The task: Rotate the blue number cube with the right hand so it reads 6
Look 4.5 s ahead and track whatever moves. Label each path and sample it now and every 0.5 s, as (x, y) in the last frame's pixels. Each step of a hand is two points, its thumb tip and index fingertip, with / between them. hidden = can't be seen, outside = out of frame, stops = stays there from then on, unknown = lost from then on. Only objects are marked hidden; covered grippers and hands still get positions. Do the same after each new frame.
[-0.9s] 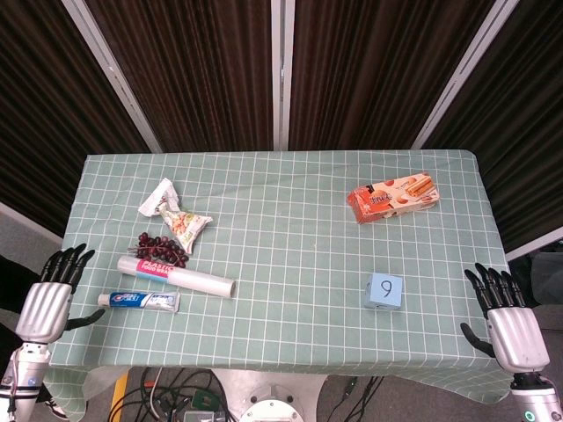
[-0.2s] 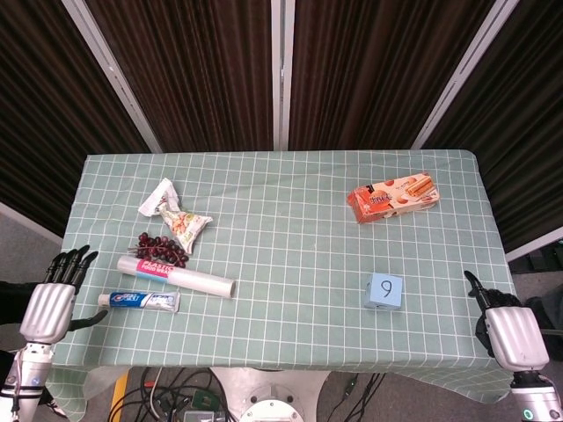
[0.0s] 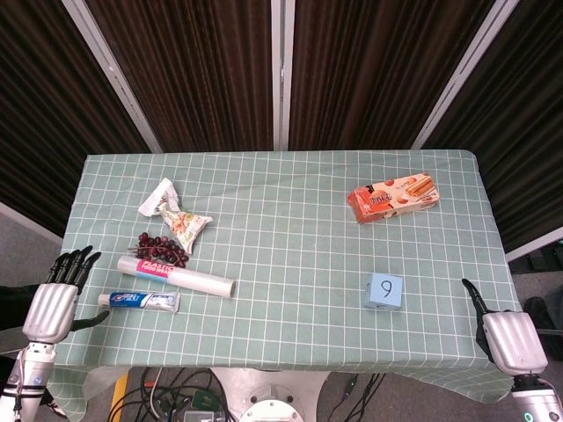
blue number cube: (384, 291) (384, 291) (381, 291) (369, 289) (357, 284) (352, 275) (354, 269) stops
left robot hand: (108, 312)/(99, 253) (106, 313)/(97, 254) (103, 313)/(95, 254) (100, 312)/(91, 253) (97, 312)/(87, 252) (93, 311)/(81, 251) (89, 310)/(76, 251) (88, 310)/(76, 251) (93, 312)/(82, 252) (103, 313)/(95, 252)
right robot hand: (485, 322)/(464, 280) (456, 322)/(432, 293) (428, 323)/(403, 302) (400, 320)/(374, 302) (376, 310)/(351, 295) (361, 293)/(340, 279) (358, 279)/(339, 264) (362, 268)/(341, 250) (406, 262)/(378, 226) (502, 342)/(519, 286)

